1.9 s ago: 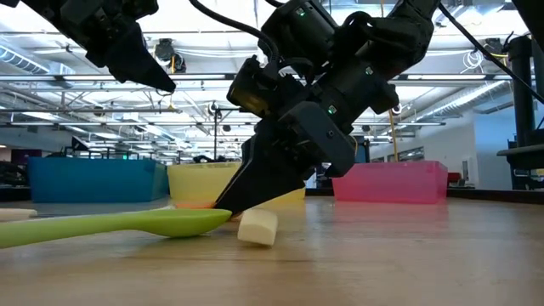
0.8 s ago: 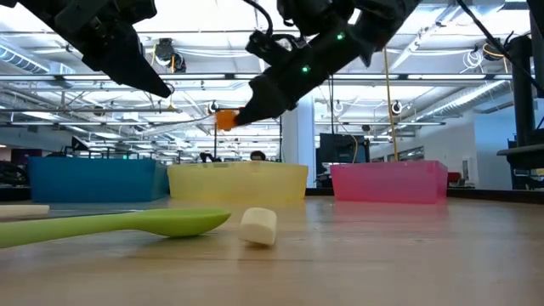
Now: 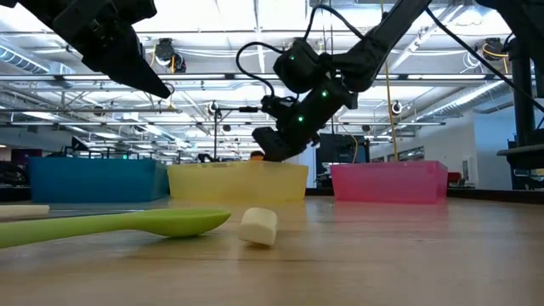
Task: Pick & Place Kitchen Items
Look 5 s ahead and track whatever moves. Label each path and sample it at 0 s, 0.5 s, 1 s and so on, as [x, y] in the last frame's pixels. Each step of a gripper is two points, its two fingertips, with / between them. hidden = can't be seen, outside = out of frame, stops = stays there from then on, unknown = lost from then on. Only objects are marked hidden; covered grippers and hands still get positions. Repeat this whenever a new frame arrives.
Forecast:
orange carrot piece: [257, 163] [254, 179] [253, 186] stops
robot's left gripper: [172, 96]/[171, 96] [172, 96]/[171, 95] [172, 96]/[172, 95] [172, 96]/[172, 95] [160, 108]/[160, 108] [121, 124]/[121, 123] [72, 123]/[70, 122] [44, 108]/[42, 106] [4, 104]/outside outside outside
robot's right gripper: [267, 162]/[268, 162] [264, 170]/[265, 169] [262, 170]/[267, 168] [258, 168]/[265, 165] [238, 143]/[247, 141] [213, 114]/[222, 113] [189, 90]/[198, 90] [188, 88]/[197, 88] [195, 102]/[204, 103] stops

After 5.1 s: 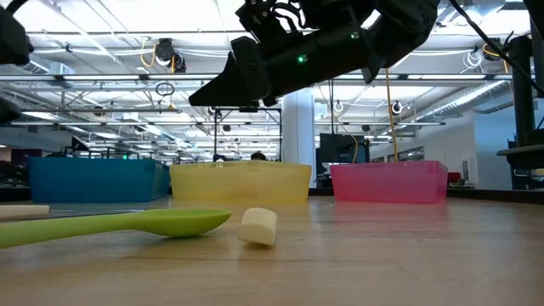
knife with cream handle: [62, 211] [62, 211] [65, 210] [65, 211] [75, 211] [100, 207] [122, 198] [143, 181] [149, 174] [151, 171] [159, 167]
robot's left gripper: outside outside outside outside outside [57, 215]/[52, 218] [101, 201]/[96, 205] [123, 182]/[119, 187] [129, 175]/[125, 181] [132, 171]/[128, 176] [132, 170]/[129, 176]
robot's right gripper: [195, 100]/[204, 101] [195, 100]/[204, 101] [186, 87]/[191, 94] [186, 86]/[191, 92] [184, 80]/[187, 88] [182, 140]/[186, 144] [190, 159]/[197, 168] [197, 174]/[205, 185] [193, 163]/[199, 172] [193, 160]/[195, 165] [193, 161]/[193, 162]

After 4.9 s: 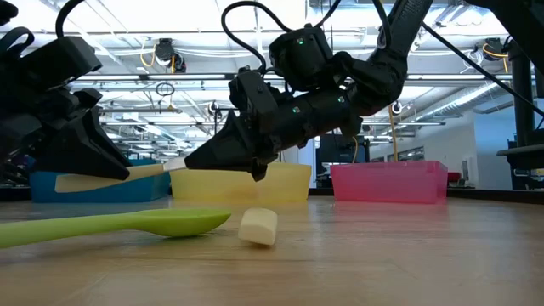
knife with cream handle: [153, 170] [181, 156] [209, 142] [237, 128] [315, 98] [361, 128] [389, 176] [380, 184] hidden hidden hidden
robot's left gripper: [133, 170]/[129, 175] [132, 171]/[129, 176] [134, 168]/[126, 180] [131, 171]/[123, 184] [130, 172]/[123, 184] [131, 172]/[123, 183] [131, 172]/[123, 183] [131, 172]/[124, 183] [131, 172]/[124, 183] [125, 182]/[119, 189] [84, 214]/[78, 215]
robot's right gripper: [193, 161]/[193, 161] [194, 161]/[194, 161] [201, 155]/[201, 155] [262, 116]/[262, 116] [327, 73]/[327, 73] [369, 106]/[369, 106] [399, 159]/[399, 159] [379, 173]/[384, 172] [344, 152]/[351, 152] [299, 93]/[305, 97] [298, 89]/[303, 93]

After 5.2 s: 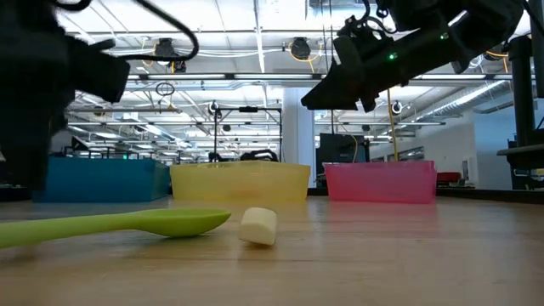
knife with cream handle: hidden hidden hidden hidden hidden hidden [7, 212] [67, 186] [142, 152] [186, 134] [209, 123]
robot's left gripper: [31, 191]/[27, 188] outside outside outside outside outside outside [21, 191]/[26, 189] [137, 153]/[142, 153] [181, 144]/[186, 143] [209, 128]/[214, 127]
robot's right gripper: [302, 98]/[307, 102] [305, 100]/[308, 103] [295, 73]/[299, 76] [295, 75]/[300, 77] [295, 75]/[300, 77] [295, 75]/[300, 77] [295, 74]/[300, 77] [280, 75]/[283, 80] [265, 116]/[270, 122] [231, 117]/[236, 124] [229, 102]/[234, 110]

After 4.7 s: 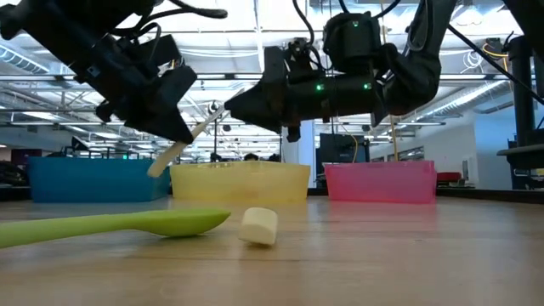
knife with cream handle: [196, 132] [218, 117] [229, 120] [237, 116] [316, 107] [388, 126] [385, 148] [387, 163] [391, 174] [394, 181] hidden
pink plastic bin: [381, 182] [381, 182] [381, 182] [381, 182] [381, 182] [381, 182] [381, 182] [381, 182] [389, 182] [394, 182] [394, 182]
robot's left gripper: [188, 142]/[192, 142] [212, 125]/[217, 124] [213, 125]/[217, 124] [212, 127]/[216, 126] [210, 131]/[214, 130] stops
robot's right gripper: [229, 106]/[234, 113] [229, 98]/[234, 106] [232, 98]/[233, 100] [234, 104]/[234, 104] [300, 83]/[300, 83] [385, 105]/[385, 105] [382, 137]/[382, 137] [392, 153]/[393, 153] [401, 163]/[404, 164] [396, 159]/[406, 163] [390, 149]/[401, 154]

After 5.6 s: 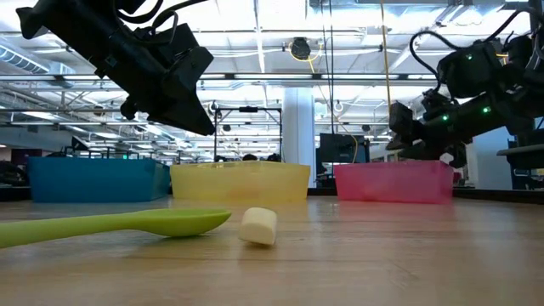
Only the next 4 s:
robot's left gripper: [211, 134]/[216, 132] [211, 133]/[216, 132] [223, 135]/[226, 130] [216, 135]/[218, 130] [120, 118]/[117, 105] outside [51, 115]/[46, 97] [80, 103]/[81, 85] [105, 56]/[107, 44]
robot's right gripper: [387, 143]/[398, 149] [385, 142]/[394, 148] [368, 119]/[375, 126] [346, 82]/[351, 90] [336, 76]/[341, 83] stops

